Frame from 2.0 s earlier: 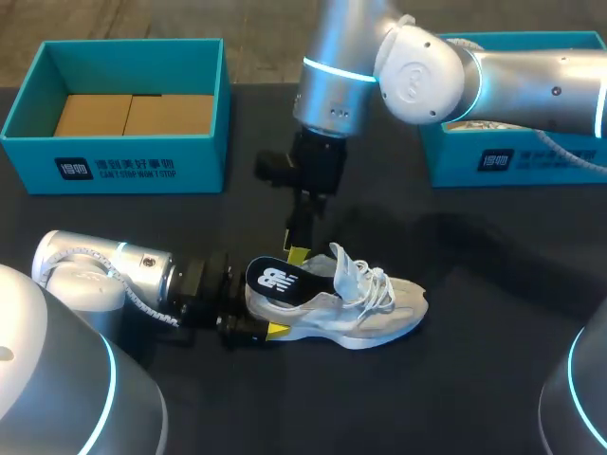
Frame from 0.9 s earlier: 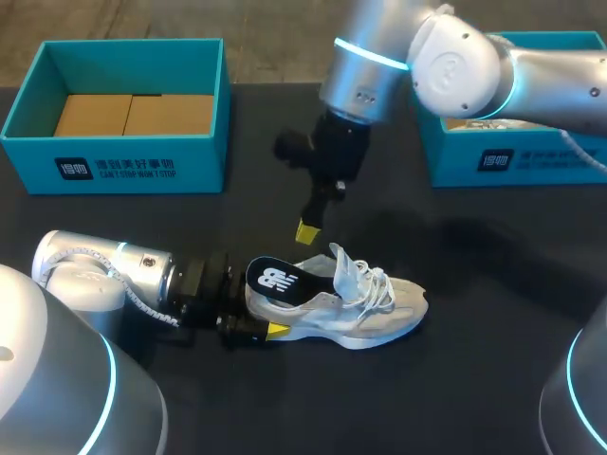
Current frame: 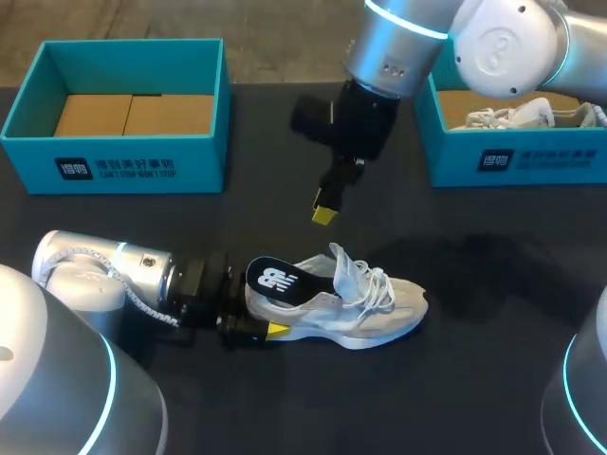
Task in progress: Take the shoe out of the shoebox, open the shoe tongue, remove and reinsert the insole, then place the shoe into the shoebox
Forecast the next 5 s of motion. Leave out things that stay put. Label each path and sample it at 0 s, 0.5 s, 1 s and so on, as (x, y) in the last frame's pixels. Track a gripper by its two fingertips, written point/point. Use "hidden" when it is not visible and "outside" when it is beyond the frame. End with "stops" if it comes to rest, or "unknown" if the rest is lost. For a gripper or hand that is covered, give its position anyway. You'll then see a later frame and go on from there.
robot's right gripper: (320, 222)/(320, 213) (308, 234)/(308, 222) (299, 243)/(297, 230) (299, 251)/(297, 240) (293, 259)/(289, 250) (286, 272)/(282, 264) (290, 275)/(286, 268) (292, 282)/(289, 277) (291, 289)/(288, 284) (301, 289)/(298, 285) (296, 288)/(295, 287)

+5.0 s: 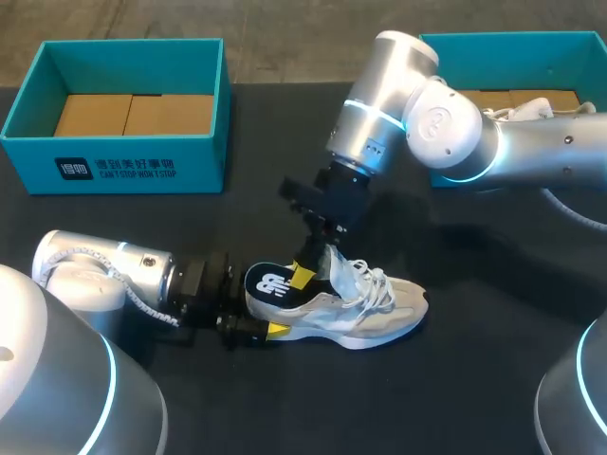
black insole with white logo: (324, 299) (319, 291) (313, 282) (314, 283) (314, 282) (293, 268) (301, 235) (308, 204) (321, 176) (349, 144) (374, 121)
robot's right gripper: (296, 288)/(295, 287) (287, 274)/(286, 274) (287, 264)/(287, 263) (288, 264)/(288, 264) (287, 263)/(286, 263) (270, 248)/(270, 248) (282, 205)/(281, 204) (303, 188)/(303, 187) (309, 144)/(308, 143) (354, 102)/(353, 101) (364, 100)/(364, 100)

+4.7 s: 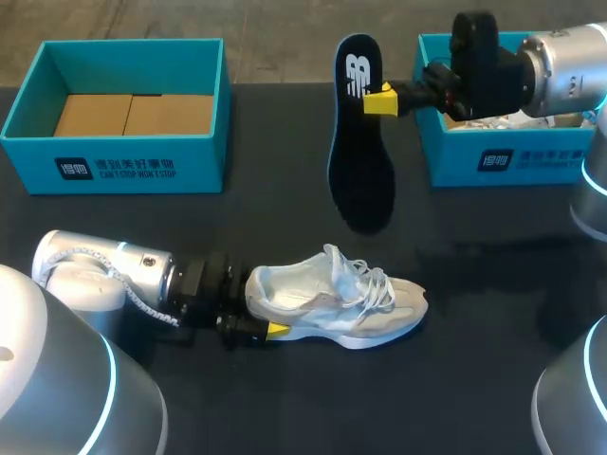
black insole with white logo: (361, 136) (385, 107) (419, 91) (437, 96) (455, 124) (458, 143) (459, 145) (462, 149) (464, 152) (466, 157) (467, 161)
robot's right gripper: (363, 104)/(363, 104) (385, 72)/(385, 72) (434, 50)/(434, 50) (449, 48)/(448, 48) (462, 81)/(462, 81) (466, 104)/(465, 104) (467, 105)/(467, 105) (492, 94)/(491, 94) (478, 106)/(478, 106) (476, 115)/(476, 115) (477, 116)/(477, 116)

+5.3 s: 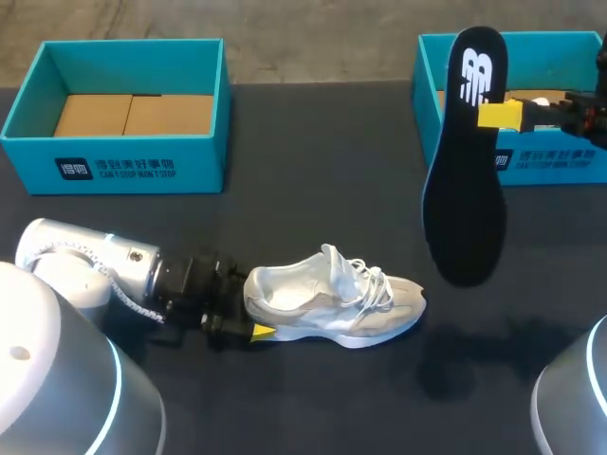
white and beige sneaker: (333, 303) (332, 303) (332, 303) (332, 303) (332, 303) (332, 303) (332, 303) (332, 303) (332, 302) (333, 296) (331, 285)
robot's left gripper: (282, 288)/(275, 331) (259, 282)/(252, 325) (239, 278)/(230, 322) (240, 268)/(230, 311) (252, 261)/(242, 304) (268, 253)/(260, 297) (292, 241)/(287, 284) (314, 246)/(310, 288) (316, 266)/(315, 279) (318, 268)/(318, 270) (322, 255)/(320, 257)

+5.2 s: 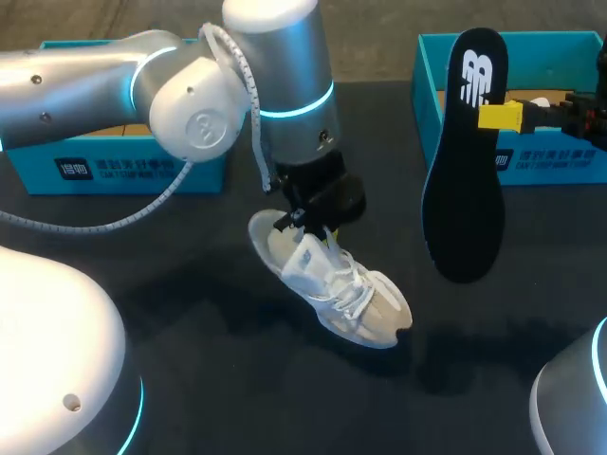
white and beige sneaker: (329, 281) (301, 279) (291, 282) (296, 296) (301, 312) (309, 318) (316, 320) stops
robot's left gripper: (326, 246)/(324, 248) (306, 248)/(303, 248) (301, 251)/(298, 251) (307, 267)/(304, 266) (312, 284)/(309, 284) (321, 290)/(319, 290) (346, 287)/(314, 288) (365, 238)/(314, 254) (352, 190)/(310, 223) (337, 168)/(315, 211) (320, 139)/(318, 185)

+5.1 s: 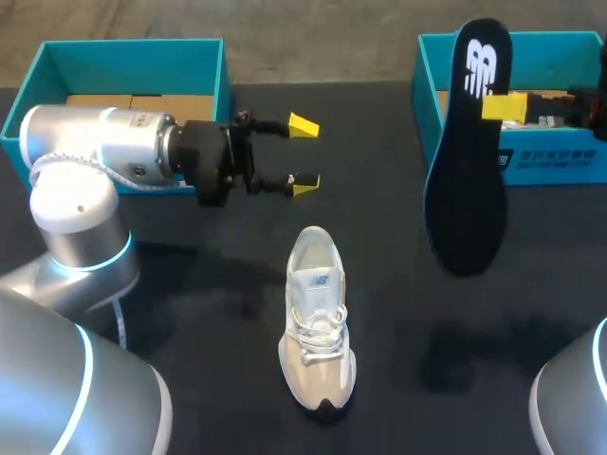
black insole with white logo: (469, 153) (462, 130) (456, 107) (443, 97) (419, 106) (401, 114) (391, 120) (381, 125) (375, 136) (377, 141) (380, 141)
robot's left gripper: (317, 135)/(318, 180) (315, 134)/(319, 179) (315, 134)/(319, 179) (316, 133)/(319, 177) (326, 124)/(334, 160) (332, 124)/(340, 158) (340, 123)/(346, 156) (354, 122)/(358, 152) (371, 125)/(371, 144) (371, 132)/(369, 145) (372, 139)/(372, 141)
robot's right gripper: (482, 107)/(481, 107) (475, 57)/(475, 58) (447, 50)/(446, 51) (439, 46)/(439, 46) (415, 58)/(415, 59) (403, 66)/(403, 67) (388, 77)/(388, 78) (381, 80)/(381, 81) (370, 96)/(370, 97) (374, 97)/(374, 97) (374, 100)/(374, 102)

